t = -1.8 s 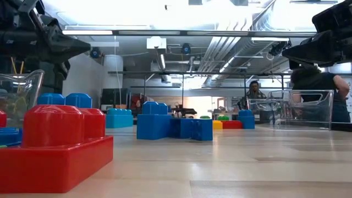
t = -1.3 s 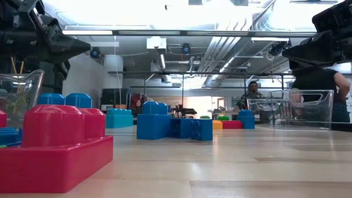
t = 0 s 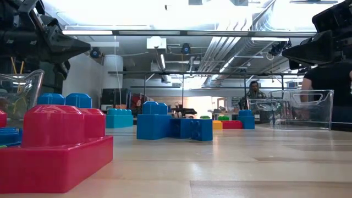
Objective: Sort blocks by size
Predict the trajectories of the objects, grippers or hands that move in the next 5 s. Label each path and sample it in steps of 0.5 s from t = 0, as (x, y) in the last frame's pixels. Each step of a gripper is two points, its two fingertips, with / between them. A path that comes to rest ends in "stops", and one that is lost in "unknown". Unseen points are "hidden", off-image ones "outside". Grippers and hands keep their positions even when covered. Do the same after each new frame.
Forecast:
light blue block: (119, 118) (119, 118) (119, 118) (120, 118) (121, 118) (122, 118) (133, 63) (12, 20) hidden hidden hidden
robot's left gripper: (91, 48)/(91, 48) (94, 37)/(94, 37) (122, 78)/(128, 76) (117, 110)/(132, 110) (116, 122)/(130, 122) (122, 117)/(127, 117) (131, 64)/(133, 61) outside outside (76, 55)/(70, 26) (85, 79)/(45, 64)

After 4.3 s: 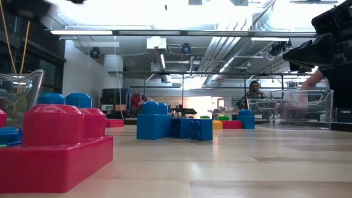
blue block: (65, 117) (65, 117) (65, 117) (70, 115) (72, 78) (53, 27) hidden hidden hidden hidden hidden
robot's left gripper: (47, 18)/outside (85, 79)/(51, 59) (77, 103)/(41, 98) (80, 128)/(44, 134) (106, 82)/(102, 81) outside outside outside outside outside outside
robot's right gripper: (285, 58)/(285, 58) (285, 58)/(285, 58) (285, 58)/(285, 58) (285, 58)/(285, 58) (285, 58)/(285, 58) (285, 58)/(285, 58) (285, 58)/(285, 58) (282, 39)/(282, 39) outside outside outside

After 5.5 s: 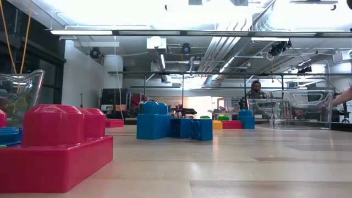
blue block: hidden hidden hidden (99, 33) (10, 50) (4, 123) stops
blue block: (154, 121) (154, 121) (154, 121) (154, 121) (154, 121) (154, 121) (154, 121) (154, 121) (154, 121) (151, 99) (88, 20)
robot's left gripper: outside outside outside outside outside outside outside (132, 65)/(148, 49) (146, 118)/(169, 114) (149, 123)/(156, 123) (82, 27)/(87, 22)
robot's right gripper: outside outside (243, 39)/(256, 53) (67, 12)/(79, 30) outside outside/(25, 50) (205, 57)/(212, 62) (304, 58)/(334, 75) (325, 68)/outside (315, 68)/(341, 83) (290, 52)/(316, 76)

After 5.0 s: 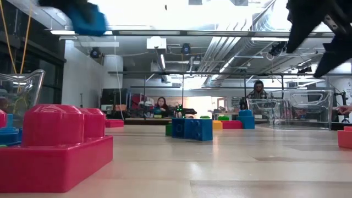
red two-stud block: (55, 150) (55, 150) (55, 150) (55, 150) (55, 150) (55, 150) (59, 150) (59, 150) (60, 150) (61, 150) (63, 150)
robot's left gripper: (82, 27)/(87, 22) outside outside (88, 41)/(28, 2) (42, 79)/outside (36, 110)/outside (39, 79)/(2, 60) outside/(7, 78) outside outside outside
robot's right gripper: (290, 52)/(316, 76) (251, 27)/(271, 59) (249, 17)/(266, 55) (270, 9)/(283, 53) (273, 14)/(286, 56) (262, 15)/(284, 55) (262, 17)/(284, 56) (266, 20)/(285, 59) (268, 23)/(285, 60) (269, 26)/(287, 62) (266, 27)/(284, 61)

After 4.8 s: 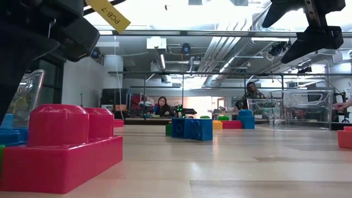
red two-stud block: (61, 150) (66, 150) (71, 150) stops
robot's left gripper: outside (29, 107)/(34, 105) (63, 29)/(67, 27) outside outside outside outside outside outside outside outside
robot's right gripper: (266, 27)/(284, 61) (266, 27)/(284, 61) (266, 26)/(284, 61) (258, 25)/(277, 59) (253, 15)/(272, 53) outside/(237, 34) outside outside outside outside (340, 22)/(340, 22)

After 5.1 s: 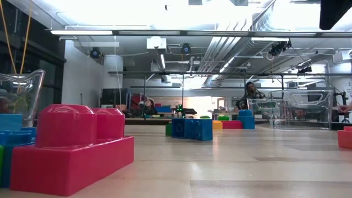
robot's right gripper: (329, 27)/(329, 27) outside outside outside outside outside outside outside outside outside outside

